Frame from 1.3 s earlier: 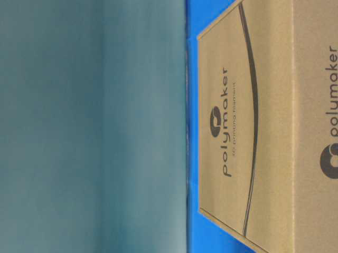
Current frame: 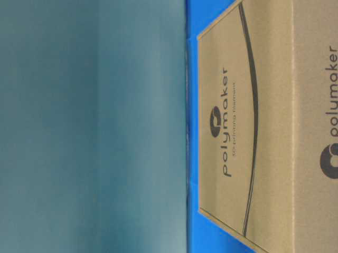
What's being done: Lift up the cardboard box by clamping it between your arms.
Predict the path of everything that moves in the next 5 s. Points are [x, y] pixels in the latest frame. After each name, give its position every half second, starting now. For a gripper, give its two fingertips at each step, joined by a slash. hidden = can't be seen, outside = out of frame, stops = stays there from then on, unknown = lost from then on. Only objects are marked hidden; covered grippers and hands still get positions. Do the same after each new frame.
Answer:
brown Polymaker cardboard box: [274, 126] [274, 126] [274, 126] [269, 126] [265, 125] [178, 125] [68, 124] [12, 124] [11, 123] [53, 124] [195, 122]
left gripper: outside outside [248, 233]/[272, 252] [241, 232]/[264, 250] [233, 230]/[255, 248] outside outside outside outside outside [193, 226]/[217, 242]
right gripper: outside outside [252, 3]/[275, 0] [247, 7]/[267, 0] [241, 12]/[260, 0] outside outside outside outside outside [184, 4]/[203, 0]

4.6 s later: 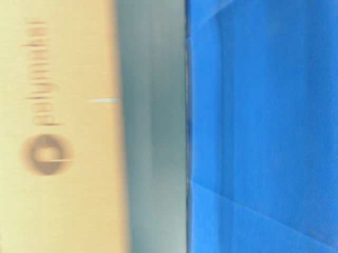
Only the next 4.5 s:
brown Polymaker cardboard box: [59, 124] [210, 122] [253, 124] [272, 126] stops
left gripper: outside [193, 226]/[217, 242] [223, 228]/[248, 244] [247, 233]/[274, 247] [247, 245]/[273, 250] [247, 252]/[272, 252] outside outside outside outside
right gripper: outside [184, 4]/[203, 0] [220, 10]/[241, 0] [250, 14]/[272, 0] outside outside outside outside outside outside

